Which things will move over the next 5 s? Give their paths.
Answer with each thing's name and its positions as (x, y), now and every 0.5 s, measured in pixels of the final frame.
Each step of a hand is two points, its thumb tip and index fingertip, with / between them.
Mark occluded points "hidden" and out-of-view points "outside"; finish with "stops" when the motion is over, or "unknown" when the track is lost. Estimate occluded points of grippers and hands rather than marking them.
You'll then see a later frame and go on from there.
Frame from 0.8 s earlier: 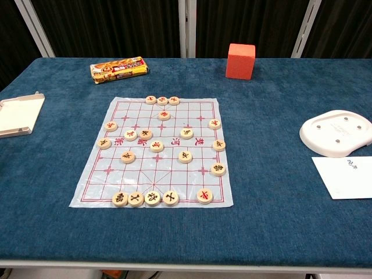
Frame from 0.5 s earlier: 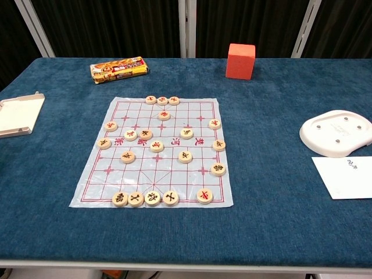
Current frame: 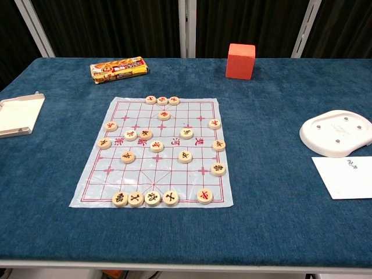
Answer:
left robot hand: outside outside outside (92, 96)/(127, 42) (143, 117)/(176, 75) (173, 133)/(201, 103) (172, 144)/(192, 123) (174, 143)/(191, 126) (178, 141)/(192, 127) (181, 141)/(192, 129) (183, 136)/(191, 125)

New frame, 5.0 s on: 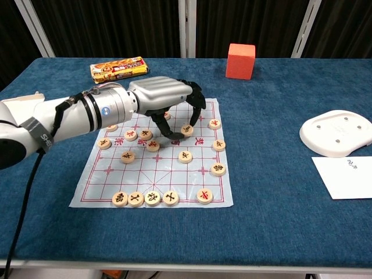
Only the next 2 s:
round wooden chess piece with black horse character: (187, 131) (174, 118) stops
round wooden chess piece with red elephant character: (164, 116) (164, 115) (161, 112) (158, 110) (158, 110)
left robot hand: (183, 136)/(191, 125) (171, 123)/(178, 112) (170, 122)/(177, 111) (171, 121)/(182, 108) (170, 119)/(189, 101)

